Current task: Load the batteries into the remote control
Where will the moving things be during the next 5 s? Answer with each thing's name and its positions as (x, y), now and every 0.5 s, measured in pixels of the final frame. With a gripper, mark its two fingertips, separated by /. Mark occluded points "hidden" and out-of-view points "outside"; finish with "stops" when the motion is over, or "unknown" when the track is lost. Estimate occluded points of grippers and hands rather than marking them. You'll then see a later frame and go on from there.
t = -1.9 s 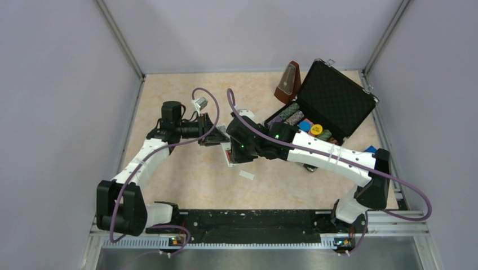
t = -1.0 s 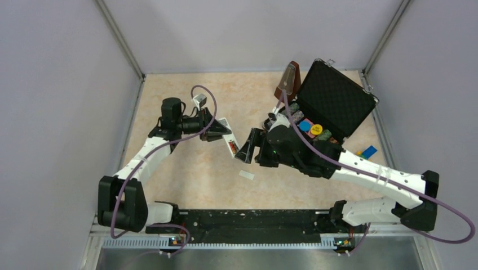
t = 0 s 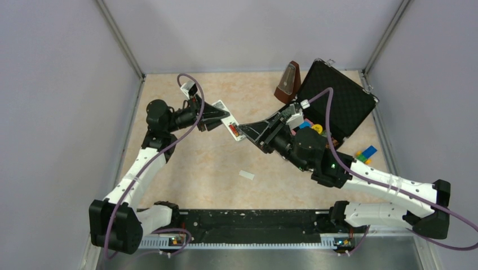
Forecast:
white remote control: (229, 121) (228, 119) (228, 119) (228, 121) (228, 121) (228, 133) (225, 147) (217, 149) (213, 152) (210, 152) (185, 147)
red and black battery: (233, 130) (233, 128) (234, 127) (234, 129) (234, 129) (233, 141) (229, 154) (222, 154) hidden hidden hidden
red and black battery: (235, 128) (235, 126) (236, 126) (236, 128) (236, 129) (235, 140) (230, 153) (223, 154) hidden (226, 165) (236, 168)
robot's left gripper: (230, 117)/(229, 113) (230, 115)/(229, 111) (230, 114)/(229, 111) (230, 117)/(230, 114) (230, 116)/(230, 113) (228, 128)/(230, 125) (223, 143)/(226, 140) (216, 145)/(219, 143) (210, 147)/(214, 146) (209, 148)/(213, 148) (180, 143)/(185, 141)
robot's right gripper: (239, 126)/(244, 131) (240, 125)/(244, 128) (241, 125)/(244, 127) (236, 126)/(242, 129) (238, 126)/(247, 130) (231, 132)/(246, 130) (233, 145)/(244, 144) (233, 158)/(242, 157) (238, 162)/(247, 162) (242, 165)/(251, 166) (226, 157)/(234, 158)

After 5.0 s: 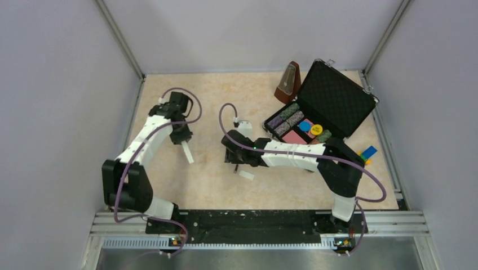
white remote control: (185, 147) (178, 149) (180, 152) (187, 151) (219, 148) (242, 151) stops
red and black battery: hidden hidden hidden hidden (223, 156) (243, 158) stops
red and black battery: (236, 168) hidden hidden hidden hidden (250, 167) (250, 168) (249, 166) stops
robot's left gripper: (182, 143)/(187, 141) (174, 145)/(178, 143) (174, 147)/(178, 145) (182, 147)/(186, 145) (220, 143)/(223, 142) (243, 145)/(245, 143) (245, 147)/(246, 145) stops
robot's right gripper: (227, 157)/(235, 157) (239, 167)/(246, 167) (236, 166)/(242, 167) (237, 166)/(238, 166) (241, 157)/(241, 157) (250, 166)/(250, 166) (249, 166)/(250, 166) (250, 164)/(250, 164) (248, 162)/(248, 162) stops

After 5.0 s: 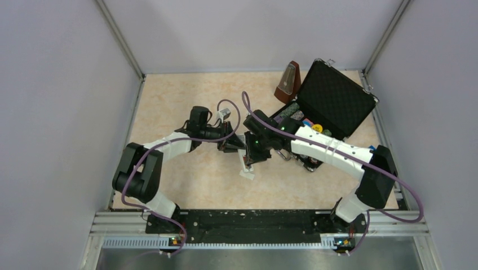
white remote control: (243, 154) (244, 154) (245, 148) (246, 132) (246, 122) (246, 115) (244, 113) (243, 113) (244, 122) (236, 128) (215, 134)
red and black battery: (245, 161) (246, 161) (248, 156) (250, 140) (251, 130) (251, 123) (249, 120) (249, 120) (249, 132) (239, 139) (221, 143)
red and black battery: (248, 163) (248, 162) (250, 156) (252, 138) (253, 128) (253, 121) (252, 119) (251, 119) (252, 131) (242, 139) (223, 141)
robot's left gripper: (246, 150)/(247, 148) (246, 150)/(247, 148) (247, 146)/(248, 143) (247, 129)/(248, 125) (246, 116)/(246, 113) (246, 112)/(245, 108) (245, 110)/(244, 106) (244, 110)/(244, 106) (244, 116)/(245, 114) (236, 123)/(238, 122) (216, 127)/(219, 126)
robot's right gripper: (246, 162)/(249, 162) (247, 159)/(253, 159) (252, 155)/(262, 156) (256, 144)/(265, 150) (256, 127)/(262, 133) (258, 119)/(261, 124) (257, 120)/(259, 122) (256, 121)/(258, 123) (254, 125)/(262, 132) (266, 128)/(277, 133) (253, 159)/(268, 155)

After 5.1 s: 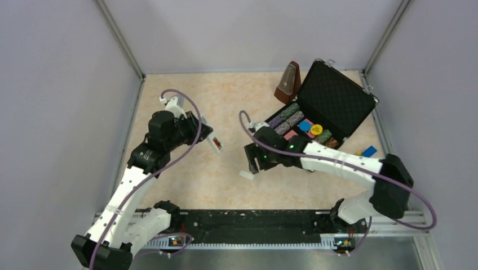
white remote control: (211, 135) (190, 140) (183, 142) (181, 143) (181, 143) (182, 143) (190, 147) (205, 152) (224, 153) stops
white battery cover: (246, 175) hidden hidden hidden hidden hidden hidden hidden hidden (235, 162) (233, 161)
red and black battery: (217, 143) (195, 145) (189, 147) (188, 147) (188, 148) (188, 148) (197, 152) (212, 158) (229, 162) stops
red and black battery: (218, 142) (196, 144) (190, 145) (189, 146) (189, 146) (189, 146) (198, 151) (213, 157) (230, 161) (232, 157) hidden
robot's left gripper: (207, 129)/(211, 128) (183, 135)/(186, 132) (175, 138)/(178, 135) (174, 138)/(177, 135) (174, 139)/(178, 136) (175, 139)/(178, 136) (181, 143)/(184, 140) (205, 150)/(207, 147) (223, 149)/(225, 148) stops
robot's right gripper: (251, 168)/(265, 162) (246, 183)/(254, 174) (250, 183)/(258, 174) (250, 179)/(254, 173) (249, 180)/(254, 173) (251, 179)/(253, 176) (250, 175)/(253, 171) (248, 170)/(252, 167) (245, 173)/(249, 169) (240, 170)/(244, 167) (239, 169)/(243, 166)

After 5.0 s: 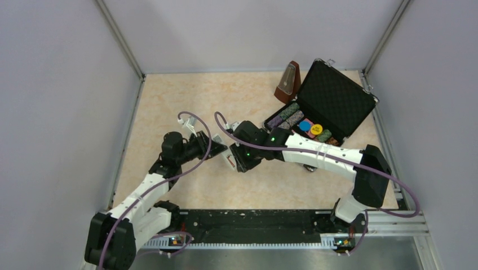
white remote control: (226, 152) (226, 153) (226, 153) (226, 152) (226, 152) (226, 152) (226, 152) (226, 152) (226, 150) (226, 143) (226, 133)
white battery cover: (233, 161) (232, 161) (232, 161) (231, 160) (230, 160) (230, 160) (230, 160) (229, 160) hidden (231, 150) (233, 141)
robot's left gripper: (225, 147)/(227, 147) (224, 148)/(227, 147) (224, 147)/(227, 147) (225, 147)/(227, 147) (225, 147)/(227, 146) (225, 148)/(227, 147) (226, 148)/(228, 147) (226, 148)/(228, 147) (227, 147)/(229, 146) (228, 139)/(229, 138) (227, 129)/(227, 127)
robot's right gripper: (239, 169)/(243, 166) (237, 168)/(242, 165) (237, 168)/(241, 165) (237, 169)/(241, 166) (236, 169)/(240, 166) (235, 169)/(240, 166) (235, 169)/(239, 166) (232, 168)/(239, 164) (229, 168)/(242, 161) (237, 155)/(254, 153) (233, 139)/(246, 144)

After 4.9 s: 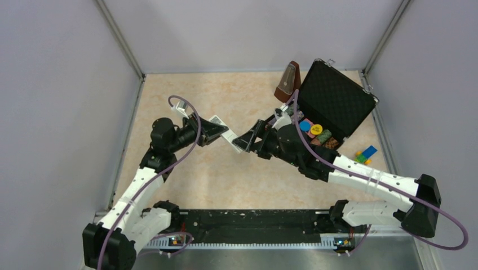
robot's right gripper: (234, 140)/(248, 145) (235, 136)/(243, 141) (238, 135)/(241, 138) (233, 136)/(240, 140) (232, 136)/(235, 138) (234, 136)/(236, 138) (237, 140)/(239, 143) (236, 139)/(242, 146) (232, 131)/(238, 138) stops

